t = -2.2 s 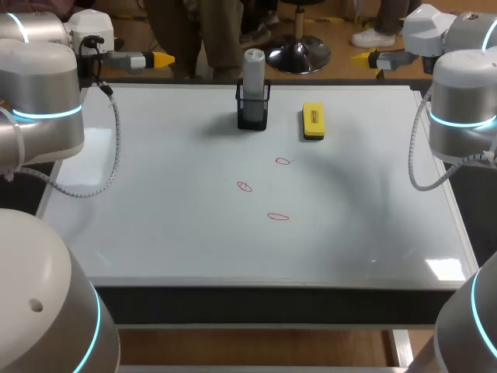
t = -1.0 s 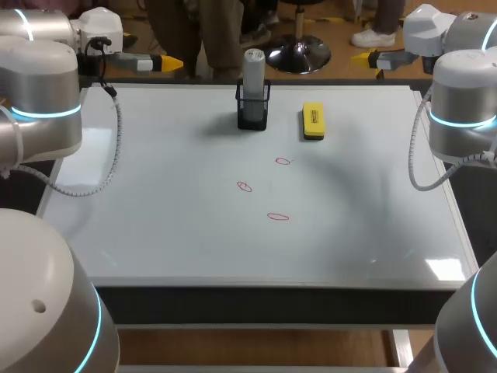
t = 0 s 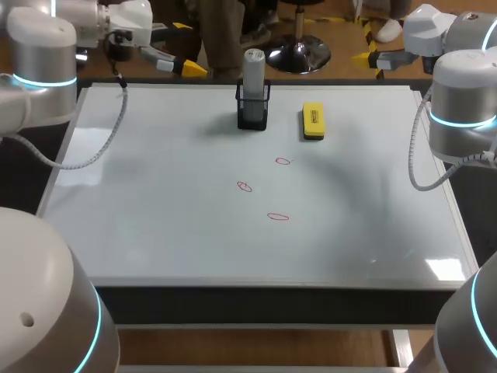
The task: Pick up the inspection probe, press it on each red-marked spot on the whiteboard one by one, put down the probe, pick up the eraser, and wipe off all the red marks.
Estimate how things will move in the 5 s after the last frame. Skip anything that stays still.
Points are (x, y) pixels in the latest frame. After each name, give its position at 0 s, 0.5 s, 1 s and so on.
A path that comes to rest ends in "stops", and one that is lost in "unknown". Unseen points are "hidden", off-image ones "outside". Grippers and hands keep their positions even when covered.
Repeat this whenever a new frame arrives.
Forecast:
grey cylindrical inspection probe: (254, 85) (254, 85) (254, 85) (254, 85) (254, 85) (254, 85) (253, 82) (253, 74) (252, 61) (244, 42) (212, 36)
robot's left gripper: (199, 49) (221, 57) (238, 62) (256, 63) (263, 66) (265, 69) (265, 72) (263, 60) (264, 46) (256, 25) (222, 20)

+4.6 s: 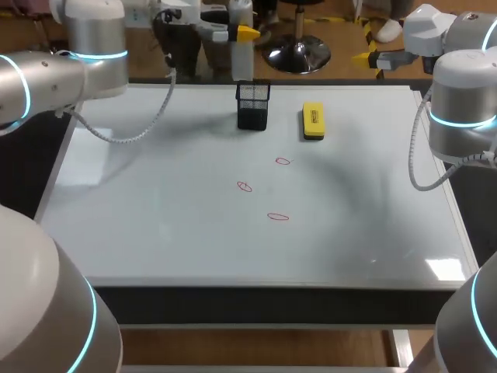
grey cylindrical inspection probe: (241, 37) (205, 36) (173, 54) (140, 73) (131, 78) (128, 79) stops
robot's left gripper: (251, 22) (214, 21) (172, 35) (144, 56) (134, 62) stops
robot's right gripper: (376, 42) (376, 42) (376, 42) (376, 42) (376, 42) (376, 42) (365, 48) (348, 47) (340, 52) (338, 58) (342, 57)

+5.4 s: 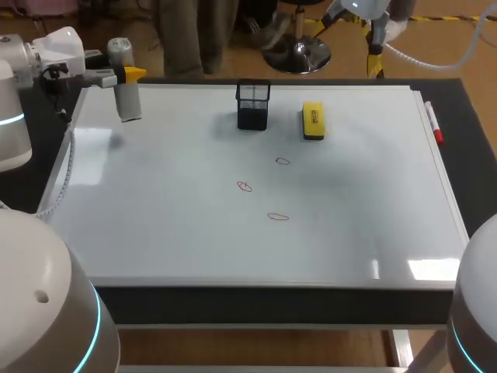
yellow whiteboard eraser: (313, 121) (313, 121) (313, 121) (313, 121) (313, 121) (313, 121) (313, 121) (312, 119) (341, 113) (378, 106) (408, 117)
robot's right gripper: (341, 57) (341, 57) (335, 73) (327, 93) (318, 107) (316, 116) (312, 120) (313, 119) (335, 107) (380, 105) (413, 118)

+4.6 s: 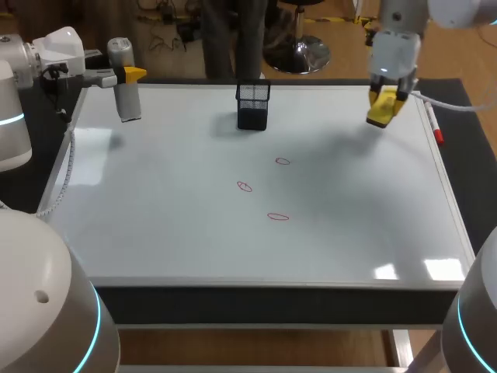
grey cylindrical inspection probe: (125, 80) (125, 80) (125, 80) (132, 84) (160, 101) (194, 125) (220, 142) (236, 149) (242, 151) stops
yellow whiteboard eraser: (384, 107) (411, 118) stops
robot's left gripper: (132, 62) (132, 62) (132, 62) (135, 63) (168, 86) (204, 109) (232, 127) (248, 135) (254, 136) stops
robot's right gripper: (386, 107) (415, 118) stops

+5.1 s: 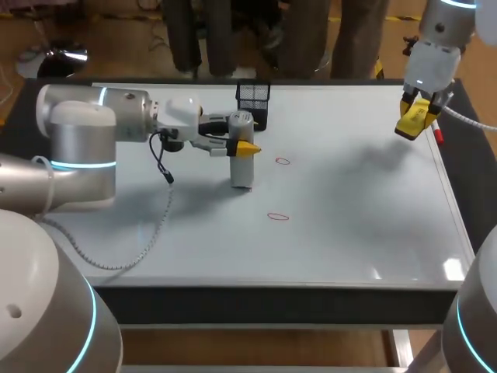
grey cylindrical inspection probe: (241, 149) (214, 140) (167, 139) (122, 147) (94, 156) stops
yellow whiteboard eraser: (414, 120) (414, 120) (414, 120) (414, 120) (414, 120) (414, 120) (399, 125) (360, 140) (309, 159) (259, 174) (234, 179)
robot's left gripper: (253, 134) (227, 124) (175, 121) (128, 127) (101, 137) stops
robot's right gripper: (417, 119) (417, 119) (417, 119) (417, 119) (417, 119) (417, 119) (406, 122) (359, 141) (309, 158) (259, 174) (234, 178)

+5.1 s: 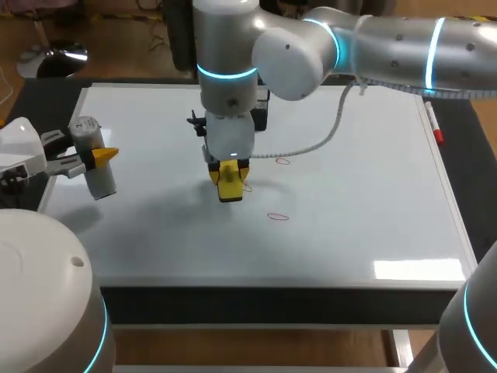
grey cylindrical inspection probe: (93, 158) (93, 158) (93, 158) (93, 158) (93, 158) (93, 158) (93, 158) (93, 158) (93, 158) (98, 156) (120, 147)
yellow whiteboard eraser: (229, 180) (233, 186) (236, 188) (251, 178) (265, 167) (288, 157) (342, 149) (396, 141) (409, 145) stops
robot's left gripper: (100, 138) (100, 138) (100, 138) (100, 138) (100, 138) (100, 138) (100, 138) (100, 138) (100, 138) (100, 138) (127, 128)
robot's right gripper: (231, 179) (233, 184) (236, 187) (247, 183) (259, 178) (286, 153) (345, 138) (397, 141) (411, 145) stops

